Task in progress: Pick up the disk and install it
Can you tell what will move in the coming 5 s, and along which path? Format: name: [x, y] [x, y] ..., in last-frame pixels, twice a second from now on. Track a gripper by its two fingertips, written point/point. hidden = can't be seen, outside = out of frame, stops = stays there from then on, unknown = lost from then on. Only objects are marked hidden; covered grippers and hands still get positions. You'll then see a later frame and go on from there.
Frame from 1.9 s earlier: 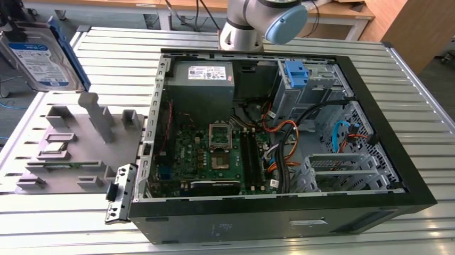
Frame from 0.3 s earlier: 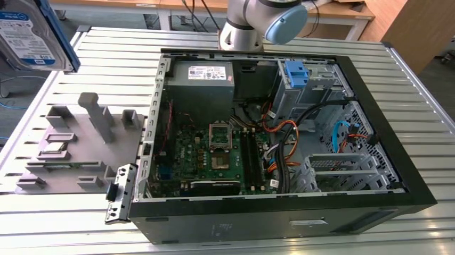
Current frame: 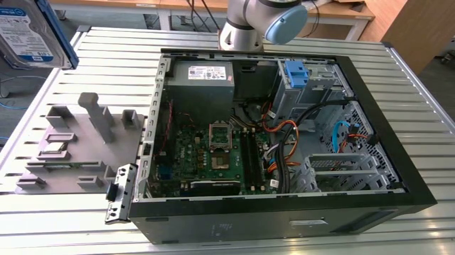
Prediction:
hard disk in blue caddy: [24, 28] [23, 25] [23, 25] [25, 25] [30, 25] [38, 25] [45, 26] [52, 26] [54, 25] [54, 23] [52, 18]
gripper: outside outside outside outside outside/[4, 5] outside/[13, 5] outside/[22, 6] outside/[32, 6] outside/[35, 6] outside/[33, 2] outside

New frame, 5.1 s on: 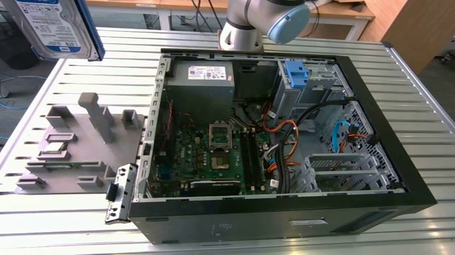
hard disk in blue caddy: [51, 17] [51, 15] [52, 14] [59, 14] [66, 14] [74, 15] [85, 15] [97, 15] [109, 16] [121, 16] [134, 17]

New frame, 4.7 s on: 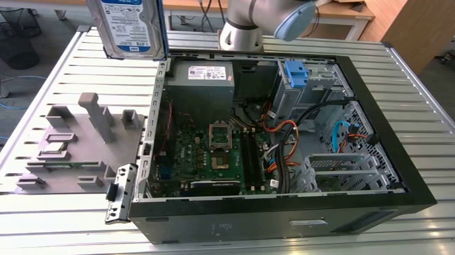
hard disk in blue caddy: [126, 16] [139, 17] [152, 17] [166, 18] [179, 18] [193, 18] [207, 19] [220, 20] [232, 21] [242, 21] [245, 22]

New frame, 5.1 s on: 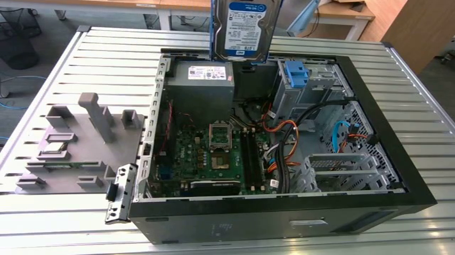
hard disk in blue caddy: [245, 22] [246, 22] [246, 23] [247, 24] [248, 26] [250, 28] [251, 30] [253, 33] [255, 36] [256, 38] [258, 41]
gripper: outside outside/[245, 0] outside/[246, 1] outside/[247, 2] outside/[248, 3] outside/[250, 5] outside/[251, 7] [251, 0]/[253, 10] [253, 3]/[255, 12] [254, 5]/[256, 15] [256, 8]/[258, 18]

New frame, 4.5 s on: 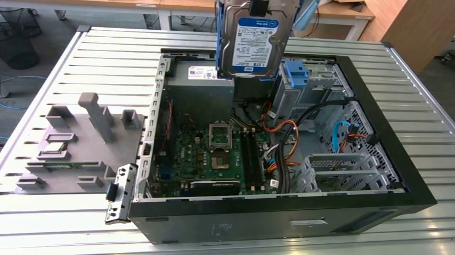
hard disk in blue caddy: [256, 38] [258, 41] [259, 43] [261, 45] [263, 48] [265, 50] [270, 51] [275, 52] [280, 53] [284, 55] [287, 57]
gripper: [254, 5]/[256, 15] [256, 8]/[258, 18] [258, 10]/[260, 21] [260, 13]/[262, 24] [262, 16]/[264, 27] [264, 19]/[266, 30] [269, 19]/[271, 30] [276, 20]/[278, 31] [280, 21]/[283, 32] [283, 23]/[286, 34] [287, 25]/[290, 37]

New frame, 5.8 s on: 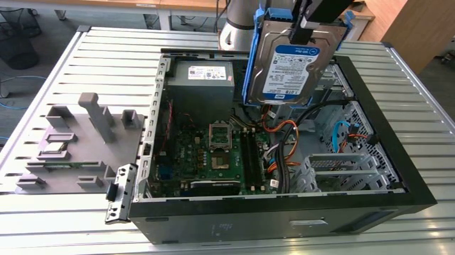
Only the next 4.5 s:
hard disk in blue caddy: [293, 61] [296, 64] [300, 67] [304, 70] [307, 73] [310, 76] [313, 78] [316, 81] [320, 83] [321, 84]
gripper: [293, 30]/[296, 41] [297, 32]/[300, 44] [300, 35]/[304, 48] [304, 38]/[308, 51] [308, 41]/[313, 54] [312, 44]/[317, 57] [316, 47]/[321, 60] [321, 50]/[326, 64] [324, 52]/[329, 66] [324, 52]/[329, 66]

